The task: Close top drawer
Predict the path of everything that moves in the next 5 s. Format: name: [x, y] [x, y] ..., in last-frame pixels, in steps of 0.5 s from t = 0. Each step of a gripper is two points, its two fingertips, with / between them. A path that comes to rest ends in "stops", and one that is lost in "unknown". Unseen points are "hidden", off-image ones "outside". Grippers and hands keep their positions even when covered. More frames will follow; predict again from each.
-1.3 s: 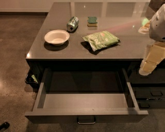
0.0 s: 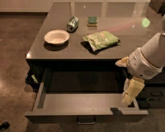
dark grey top drawer: [86, 96] [86, 96] [86, 96] [86, 96] [86, 96] [86, 96] [86, 96] [86, 96] [86, 96] [86, 95] [86, 90]
robot gripper: [116, 64]/[124, 105] [114, 70]/[121, 111] [110, 84]/[117, 128] [106, 95]/[117, 131] [104, 100]/[117, 131] [100, 106]/[111, 131] [101, 111]/[111, 131] [103, 116]/[113, 131] [103, 120]/[111, 131] [101, 121]/[107, 131] [100, 115]/[103, 131]

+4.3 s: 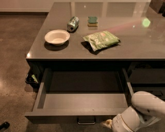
dark grey top drawer: [86, 96] [86, 92] [86, 87] [86, 83] [86, 82] [85, 81] [85, 78] [85, 76] [85, 76] [85, 71] [85, 70]
robot gripper: [101, 123]/[108, 131] [101, 117]/[104, 131] [100, 110]/[100, 131] [100, 106]/[98, 131] [100, 101]/[98, 131] [101, 95]/[99, 129] [101, 90]/[99, 125] [101, 87]/[99, 119] [102, 86]/[101, 115] [102, 79]/[99, 108] [101, 77]/[99, 106]

